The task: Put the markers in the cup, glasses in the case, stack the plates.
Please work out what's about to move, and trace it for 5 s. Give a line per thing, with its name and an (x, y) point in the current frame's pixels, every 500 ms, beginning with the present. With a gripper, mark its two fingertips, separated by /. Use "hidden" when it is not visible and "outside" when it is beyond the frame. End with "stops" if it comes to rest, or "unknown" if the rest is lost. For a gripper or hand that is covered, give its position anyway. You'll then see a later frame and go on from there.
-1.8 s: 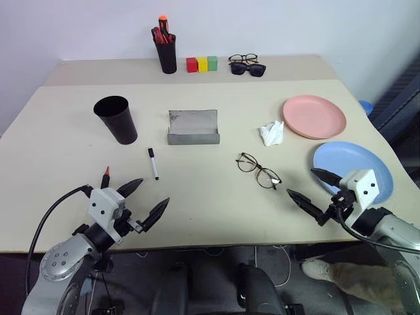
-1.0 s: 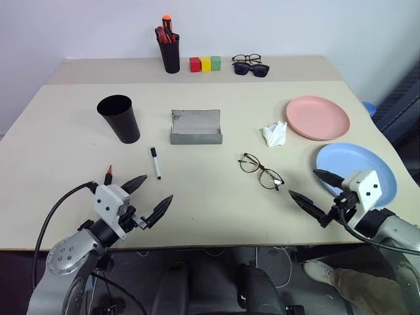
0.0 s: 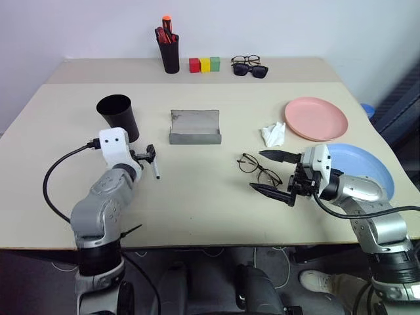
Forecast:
white marker with black cap: (156, 163) (149, 164) hidden (91, 61) hidden hidden (117, 119) (117, 119) (119, 118) hidden hidden
red and black marker: hidden hidden hidden hidden hidden hidden hidden (99, 194) (99, 194) (120, 170) (140, 147)
blue plate: (354, 175) (354, 176) (354, 176) (355, 176) (354, 176) (351, 174) (346, 171) stops
left gripper: (118, 148)/(151, 145) (133, 157)/(148, 156) (150, 120)/(157, 119) (115, 69)/(121, 67) (96, 61)/(109, 61) (112, 76)/(136, 77) (130, 115)/(165, 116) (85, 152)/(121, 150) (85, 177)/(112, 173) (104, 152)/(122, 149) (123, 126)/(132, 125)
right gripper: (249, 184)/(259, 152) (248, 185)/(258, 154) (246, 181)/(258, 150) (234, 159)/(248, 129) (227, 148)/(242, 119) (229, 151)/(244, 122) (232, 158)/(248, 129) (224, 179)/(228, 143) (222, 178)/(226, 142) (222, 176)/(227, 141) (223, 173)/(228, 140)

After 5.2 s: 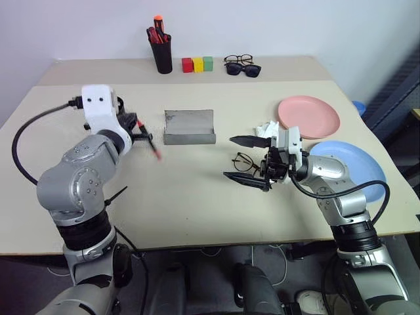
red and black marker: (148, 138) (158, 138) (159, 138) (159, 138) (159, 138) (171, 129) (183, 119) (95, 57) (96, 64) hidden (107, 117)
gray glasses case: (190, 128) (190, 128) (190, 128) (190, 128) (190, 128) (195, 127) (200, 127) (206, 127) stops
left gripper: (131, 116)/(136, 116) (122, 90)/(130, 88) (123, 123)/(154, 126) (133, 132)/(152, 133) (153, 138)/(161, 138) (167, 131)/(173, 131) (180, 123)/(185, 123) (93, 64)/(99, 64) (94, 71)/(100, 70) (98, 75)/(128, 75) (182, 114)/(196, 129)
right gripper: (223, 173)/(229, 139) (222, 170)/(229, 136) (221, 169)/(230, 135) (222, 170)/(232, 138) (223, 171)/(232, 139) (223, 170)/(234, 137) (224, 168)/(235, 136) (218, 157)/(230, 125) (219, 160)/(230, 128) (220, 163)/(232, 132) (256, 178)/(270, 148)

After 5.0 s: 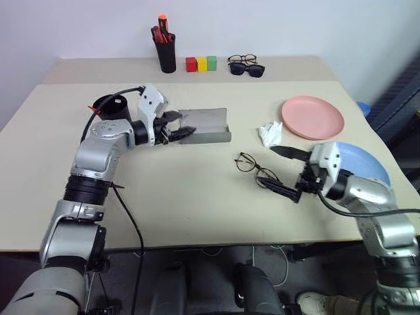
white marker with black cap: (120, 116) (127, 113) (126, 113) (124, 114) (125, 114) (128, 113) (127, 114) (125, 114) (123, 114) stops
red and black marker: (107, 117) (114, 114) (113, 114) (110, 115) (112, 114) (115, 113) (114, 114) (112, 114) (110, 116) stops
gray glasses case: (204, 127) (211, 125) (199, 138) (185, 168) (208, 170) (217, 164) (216, 163) (215, 163) stops
blue plate: (350, 173) (359, 177) (358, 176) (355, 174) (356, 175) (358, 176) (358, 176) (356, 175) (354, 173) stops
left gripper: (182, 114)/(196, 129) (206, 123)/(213, 138) (197, 149)/(199, 153) (177, 184)/(179, 188) (203, 184)/(205, 188) (213, 180)/(215, 185) (217, 165)/(220, 188) (188, 173)/(192, 201) (181, 184)/(184, 212) (180, 184)/(184, 212) (178, 180)/(183, 209)
right gripper: (256, 178)/(270, 148) (289, 184)/(314, 157) (292, 186)/(318, 160) (288, 181)/(313, 155) (286, 183)/(311, 158) (289, 182)/(316, 157) (278, 177)/(303, 154) (259, 167)/(286, 146) (258, 169)/(279, 145) (253, 171)/(271, 148) (249, 172)/(266, 150)

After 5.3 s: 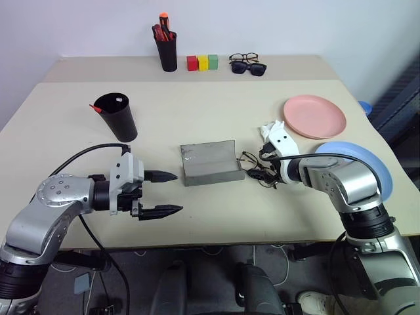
gray glasses case: (211, 163) (211, 163) (208, 164) (207, 164) (209, 165) (215, 165) (217, 165) (219, 172) (221, 178) stops
round thin-framed glasses: (259, 170) (259, 166) (225, 134) (207, 144) (210, 164) (216, 169) (218, 170) hidden hidden hidden hidden
blue plate: (353, 173) (353, 173) (349, 170) (348, 170) (349, 171) (356, 174) (359, 176) (359, 176) (360, 176) (359, 175) (364, 176)
left gripper: (178, 177)/(183, 207) (178, 177)/(184, 207) (177, 181)/(182, 211) (174, 189)/(179, 219) (171, 190)/(176, 220) (169, 147)/(175, 163) (189, 132)/(193, 138) (208, 158)/(209, 162) (242, 162)/(243, 169) (269, 151)/(272, 174) (268, 149)/(273, 180)
right gripper: (246, 172)/(263, 151) (253, 164)/(259, 158) (221, 133)/(224, 128) (202, 146)/(203, 140) (206, 165)/(207, 156) (248, 178)/(256, 161) (280, 189)/(295, 168) (286, 198)/(304, 179) (305, 188)/(327, 175) (320, 180)/(338, 173) (327, 180)/(333, 177)

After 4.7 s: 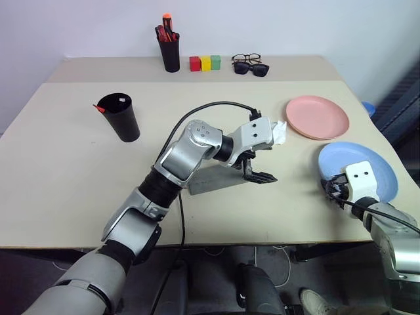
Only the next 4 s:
red and black marker: (111, 116) (110, 116) (106, 118) (103, 119) stops
blue plate: (358, 173) (364, 153) (350, 113) (326, 105) (320, 108) (313, 112) stops
crumpled white tissue: (275, 133) (274, 133) (271, 132) (269, 132) (269, 131) (270, 130) (301, 89) (312, 121) (314, 121)
left gripper: (272, 148)/(278, 180) (267, 149)/(273, 181) (259, 152)/(266, 183) (245, 154)/(255, 183) (236, 150)/(250, 177) (228, 145)/(244, 171) (228, 137)/(247, 161) (226, 119)/(249, 141) (200, 132)/(222, 152)
right gripper: (321, 180)/(335, 176) (327, 159)/(332, 156) (316, 123)/(321, 119) (294, 120)/(299, 115) (282, 128)/(288, 123) (270, 136)/(278, 131) (297, 96)/(303, 94) (314, 100)/(341, 96) (304, 151)/(322, 140)

